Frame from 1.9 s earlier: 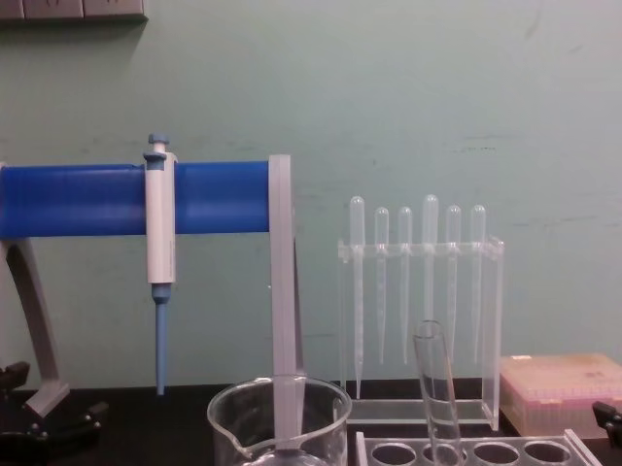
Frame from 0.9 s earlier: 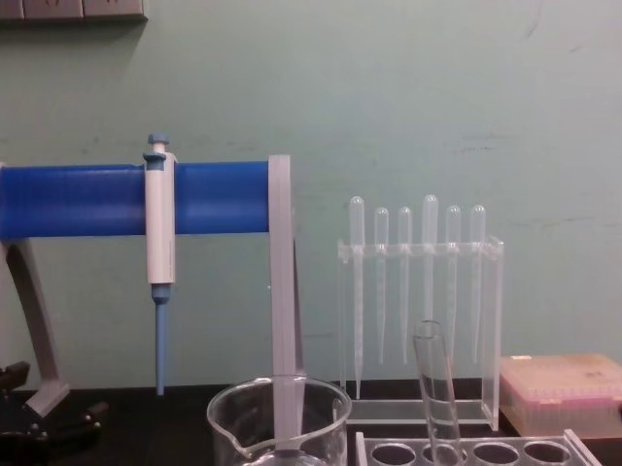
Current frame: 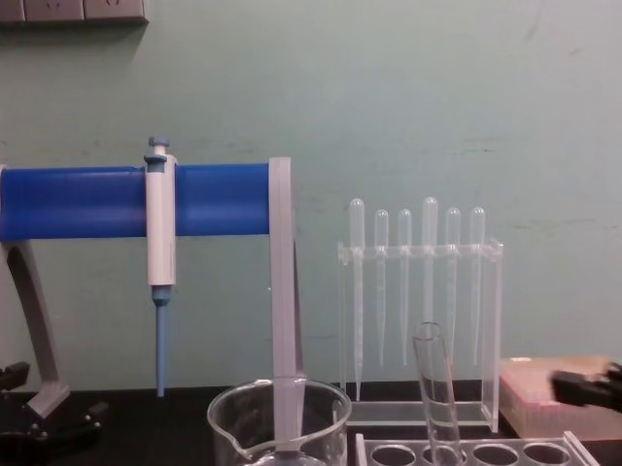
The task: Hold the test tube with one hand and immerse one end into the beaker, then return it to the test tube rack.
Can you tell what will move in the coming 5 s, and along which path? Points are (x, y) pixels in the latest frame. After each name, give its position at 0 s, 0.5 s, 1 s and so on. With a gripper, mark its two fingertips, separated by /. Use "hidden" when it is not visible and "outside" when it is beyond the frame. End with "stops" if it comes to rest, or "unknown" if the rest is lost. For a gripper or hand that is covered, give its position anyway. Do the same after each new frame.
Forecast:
glass test tube with clear liquid: (445, 448) (445, 448) (451, 424) (456, 400) (461, 364) (457, 289) stops
robot's right gripper: outside/(568, 394) (400, 427)/(462, 346) (385, 420)/(430, 364) (409, 388)/(425, 370) (428, 302)/(446, 292) (425, 223)/(442, 217) stops

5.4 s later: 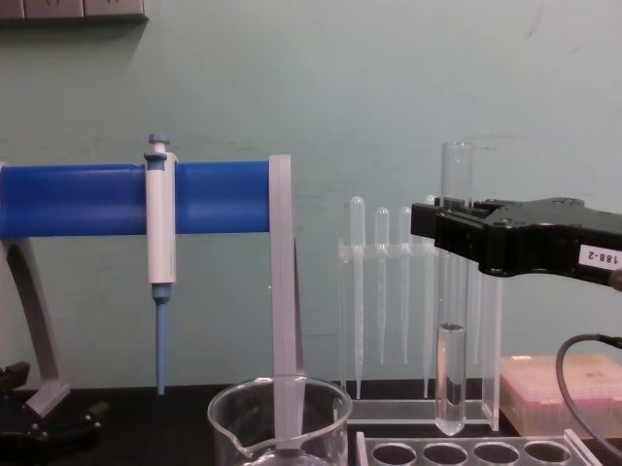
glass test tube with clear liquid: (454, 288) (454, 288) (454, 288) (454, 288) (439, 276) (424, 264) (321, 285) (280, 353) (283, 404) stops
robot's right gripper: (421, 221)/(438, 215) (421, 221)/(438, 215) (421, 221)/(438, 215) (421, 221)/(438, 215) (421, 221)/(438, 215) (394, 200)/(411, 194) (268, 182)/(286, 177) (245, 295)/(263, 286) (252, 351)/(269, 341) stops

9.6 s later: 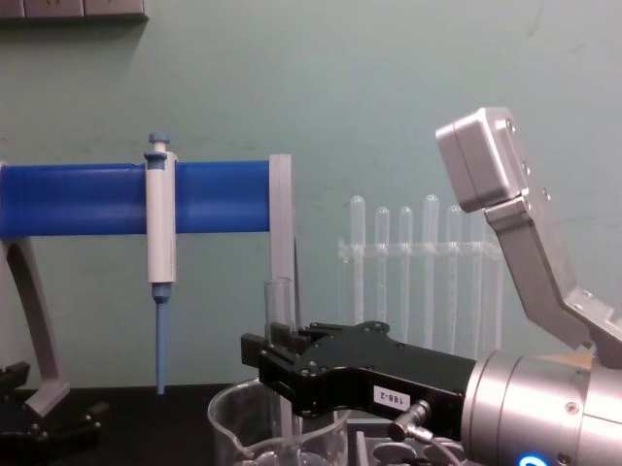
glass test tube with clear liquid: (284, 409) (284, 409) (284, 409) (284, 409) (284, 409) (284, 409) (284, 409) (284, 409) (284, 409) (285, 370) (295, 187)
robot's right gripper: (252, 348)/(269, 338) (252, 348)/(269, 338) (252, 348)/(269, 338) (252, 348)/(269, 338) (252, 348)/(269, 338) (252, 348)/(269, 338) (252, 348)/(269, 338) (252, 348)/(269, 338) (252, 348)/(269, 338) (252, 304)/(269, 295) (261, 124)/(280, 119)

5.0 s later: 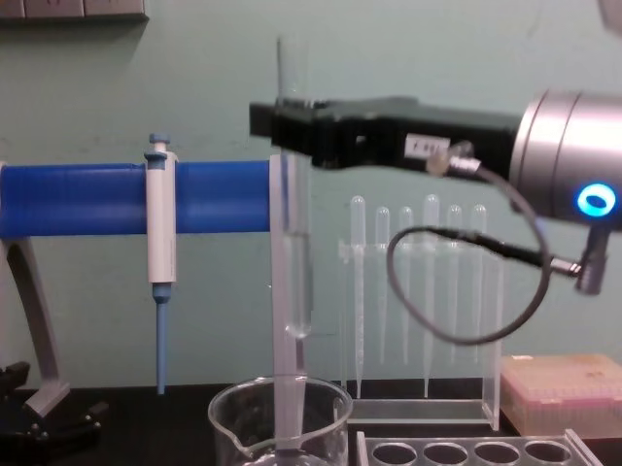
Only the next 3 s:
glass test tube with clear liquid: (295, 187) (420, 206) (451, 303) (454, 358) (447, 401) (438, 421) (434, 427)
robot's right gripper: (261, 124)/(280, 119) (383, 138)/(402, 133) (423, 241)/(441, 234) (418, 290)/(435, 282) (412, 342)/(429, 333) (389, 390)/(422, 366) (480, 431)/(549, 377)

